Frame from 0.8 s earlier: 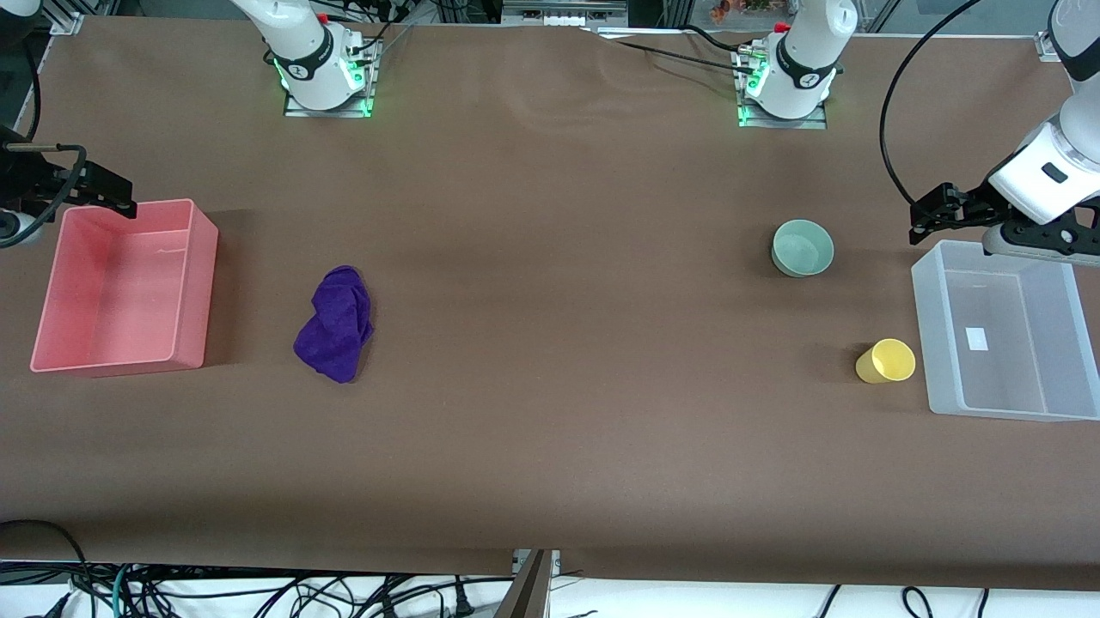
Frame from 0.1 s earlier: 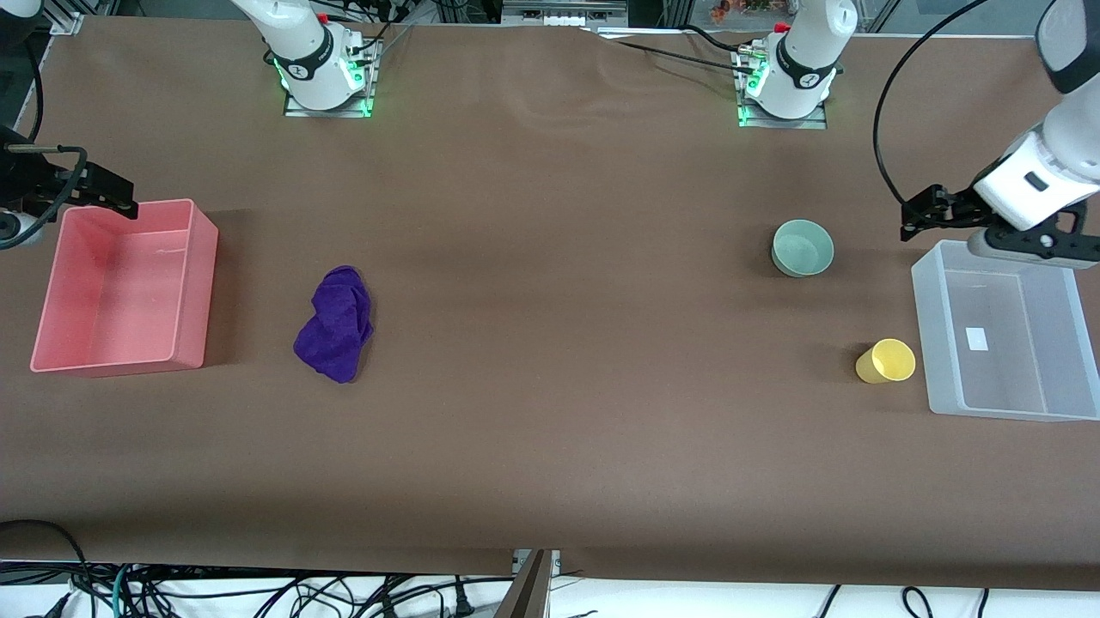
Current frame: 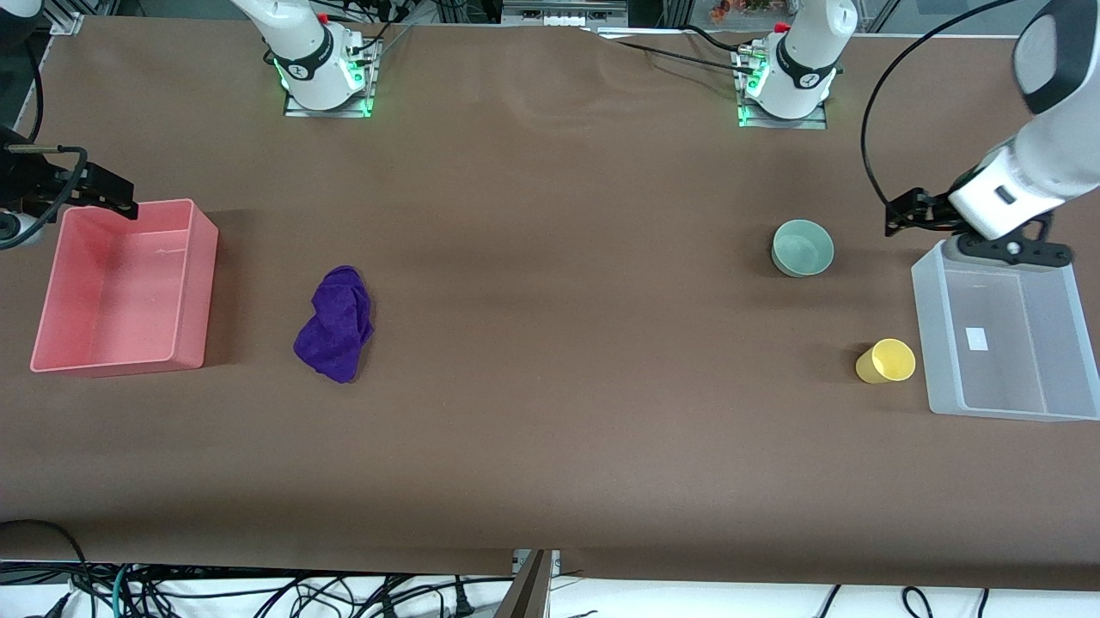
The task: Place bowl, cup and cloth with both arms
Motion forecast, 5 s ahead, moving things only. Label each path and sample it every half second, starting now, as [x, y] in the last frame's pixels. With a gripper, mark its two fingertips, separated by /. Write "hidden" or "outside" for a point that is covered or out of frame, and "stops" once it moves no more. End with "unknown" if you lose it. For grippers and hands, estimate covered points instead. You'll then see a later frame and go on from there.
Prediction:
pale green bowl: [803, 247] [803, 247] [803, 247] [800, 247] [811, 253] [896, 265] [996, 296] [996, 321] [995, 340] hidden hidden
purple cloth: [335, 324] [335, 324] [335, 324] [335, 324] [338, 324] [341, 325] [278, 321] [144, 272] [105, 260] [133, 284] [143, 294]
robot's left gripper: [890, 230]/[951, 238] [838, 214]/[888, 220] [810, 243]/[855, 249] [811, 248]/[838, 255] [830, 258]/[832, 258] [928, 271]/[929, 271] [1041, 305]/[1043, 306] [1022, 338]/[1026, 339] [1037, 349]/[1088, 369] [926, 357]/[979, 386] [892, 354]/[926, 365]
robot's right gripper: [58, 215]/[131, 213] [132, 263]/[195, 258] [242, 315]/[292, 307] [301, 351]/[346, 340] [331, 352]/[366, 345] [341, 351]/[343, 350] [241, 312]/[243, 311] [61, 242]/[63, 241] [55, 250]/[58, 248] [47, 261]/[80, 245] [55, 268]/[117, 257]

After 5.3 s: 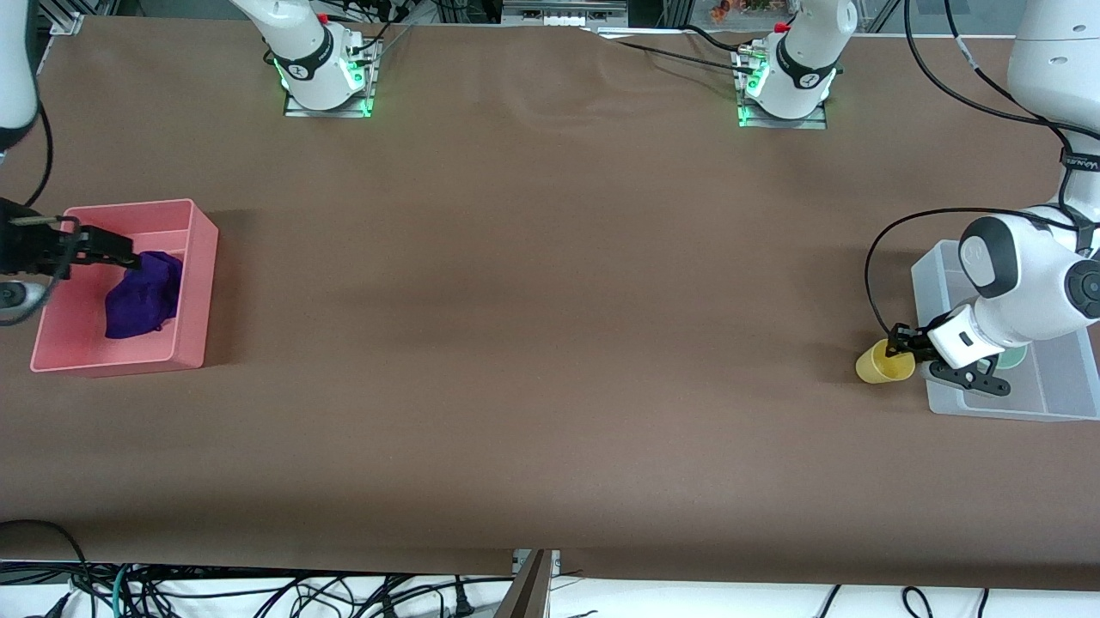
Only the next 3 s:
yellow cup: [887, 360] [893, 359] [928, 350] [964, 341] [995, 333] stops
robot's left gripper: [888, 352]/[911, 358] [914, 361]/[916, 361] [1007, 307]/[1009, 308] [1050, 329]/[1052, 330] [1017, 326]/[1036, 332] [1014, 314]/[1072, 329] [929, 271]/[991, 277]
robot's right gripper: [71, 271]/[136, 264] [23, 238]/[98, 230] [40, 226]/[114, 220] stops

